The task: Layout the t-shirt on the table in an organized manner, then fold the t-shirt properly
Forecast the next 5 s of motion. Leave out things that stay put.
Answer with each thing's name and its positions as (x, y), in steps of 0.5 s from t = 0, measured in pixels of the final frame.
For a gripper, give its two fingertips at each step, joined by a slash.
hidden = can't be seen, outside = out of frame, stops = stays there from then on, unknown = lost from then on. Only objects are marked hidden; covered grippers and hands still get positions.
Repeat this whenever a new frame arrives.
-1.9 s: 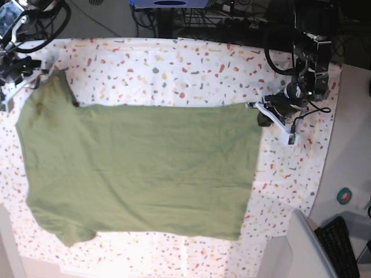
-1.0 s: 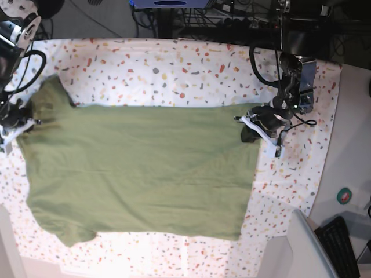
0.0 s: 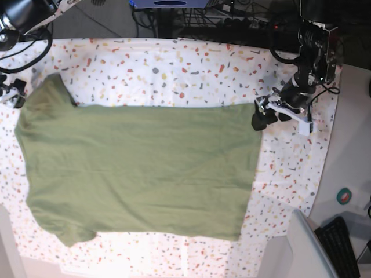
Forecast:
green t-shirt: (136, 167) (136, 167) (136, 167) (136, 167) (136, 167) (136, 167) (134, 161) (136, 153) (140, 148) (142, 149) (142, 156)
robot's left gripper: (280, 120)/(258, 127) (255, 121)/(243, 124) (250, 116)/(249, 116) (250, 116)/(249, 116) (250, 116)/(249, 117) (250, 116)/(250, 116) (250, 115)/(249, 115) (273, 103)/(273, 103) (268, 100)/(267, 100) (257, 125)/(257, 125) (259, 137)/(259, 137)
robot's right gripper: (17, 108)/(0, 100) (10, 106)/outside (32, 104)/(18, 94) (29, 101)/(19, 89) (37, 104)/(27, 91) (37, 109)/(26, 97) (41, 98)/(39, 96) (34, 81)/(34, 81) (28, 87)/(27, 87) (36, 132)/(36, 132) (34, 140)/(34, 140)

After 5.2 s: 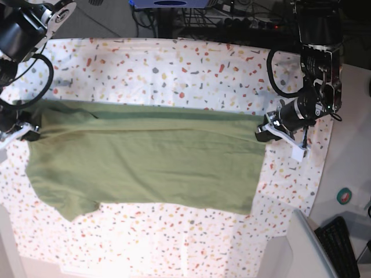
robot's left gripper: (259, 139)/(259, 139) (257, 145)/(257, 145) (258, 143)/(258, 143) (262, 151)/(261, 152) (264, 150)/(263, 150) (264, 156)/(264, 156) (270, 159)/(259, 166) (298, 158)/(279, 173) (270, 114)/(270, 114) (287, 115)/(273, 125) (284, 109)/(265, 122)
robot's right gripper: (35, 141)/(34, 141) (34, 146)/(33, 146) (35, 150)/(35, 149) (38, 160)/(38, 160) (37, 160)/(37, 159) (35, 158)/(34, 158) (34, 158)/(31, 155) (22, 149)/(10, 138) (45, 123)/(44, 123) (28, 113)/(21, 98) (34, 119)/(31, 102)

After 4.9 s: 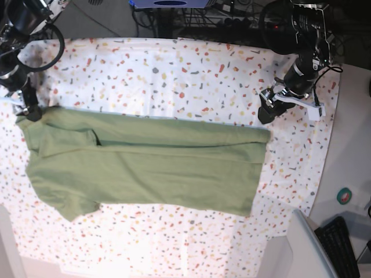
green t-shirt: (140, 162) (140, 162) (140, 162) (140, 162) (140, 162) (140, 162) (141, 161) (135, 165) (122, 185) (133, 150) (144, 124)
robot's left gripper: (285, 108)/(266, 121) (278, 113)/(261, 127) (277, 120)/(260, 134) (275, 128)/(259, 144) (271, 129)/(260, 139) (266, 134)/(261, 139) (262, 134)/(262, 134) (262, 144)/(261, 145) (269, 200)/(268, 201) (262, 133)/(261, 134) (274, 99)/(273, 99)
robot's right gripper: (34, 117)/(30, 99) (33, 122)/(31, 109) (36, 115)/(36, 114) (36, 115)/(36, 114) (37, 115)/(37, 114) (37, 115)/(36, 114) (36, 115)/(36, 114) (21, 127)/(20, 126) (4, 175)/(4, 175) (11, 125)/(11, 124) (23, 85)/(23, 84)

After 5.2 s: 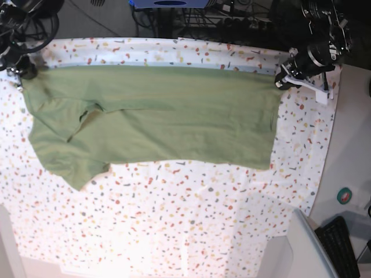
green t-shirt: (148, 117) (153, 105) (156, 103) stops
robot's left gripper: (282, 87)/(281, 87) (284, 81)/(283, 81) (287, 76)/(286, 77) (312, 67)/(298, 82) (329, 89)/(322, 94) (324, 88)/(324, 88) (325, 88)/(325, 88) (325, 88)/(325, 88) (325, 88)/(324, 88) (311, 125)/(307, 126) (288, 159)/(260, 165)
robot's right gripper: (29, 77)/(29, 77) (34, 62)/(34, 61) (38, 59)/(37, 58) (36, 63)/(34, 54) (20, 116)/(14, 105) (46, 165)/(34, 158) (50, 158)/(35, 152) (54, 162)/(39, 156) (62, 160)/(49, 156) (52, 160)/(51, 160) (53, 161)/(52, 160)

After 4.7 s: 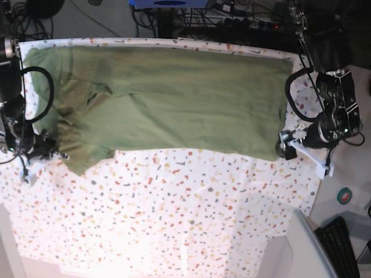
green t-shirt: (158, 101) (158, 101) (158, 101) (158, 104) (157, 106) (151, 101) (153, 89) (155, 88) (157, 85) (159, 83) (161, 82)
robot's left gripper: (308, 145)/(282, 152) (286, 162)/(258, 167) (273, 159)/(272, 159) (271, 170)/(270, 170) (286, 162)/(285, 162) (288, 139)/(287, 139) (291, 104)/(290, 104) (290, 97)/(289, 97) (293, 90)/(293, 90) (294, 93)/(293, 93) (300, 101)/(299, 101)
robot's right gripper: (53, 160)/(52, 160) (53, 160)/(52, 160) (53, 161)/(52, 160) (54, 173)/(53, 173) (53, 169)/(52, 168) (47, 154)/(46, 154) (43, 126)/(42, 125) (50, 106)/(49, 106) (49, 105)/(48, 105) (46, 104)/(45, 104) (50, 108)/(50, 108)

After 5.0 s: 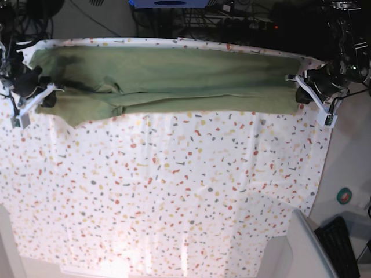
green t-shirt: (161, 82) (161, 82) (162, 79) (162, 78) (162, 78) (162, 78) (162, 78) (162, 78) (162, 78) (157, 102) (155, 115)
robot's left gripper: (300, 101)/(299, 101) (299, 102)/(299, 102) (301, 105)/(300, 105) (299, 100)/(298, 100) (297, 95)/(296, 95) (335, 109)/(310, 109) (271, 98)/(271, 98) (271, 86)/(270, 86) (274, 100)/(274, 100) (252, 103)/(252, 103) (254, 120)/(254, 120)
robot's right gripper: (50, 108)/(50, 108) (52, 107)/(51, 107) (40, 113)/(39, 113) (42, 96)/(41, 96) (50, 97)/(38, 93) (35, 113)/(19, 106) (57, 120)/(56, 120) (59, 86)/(59, 86) (53, 96)/(53, 96) (52, 101)/(51, 101) (46, 130)/(46, 130)

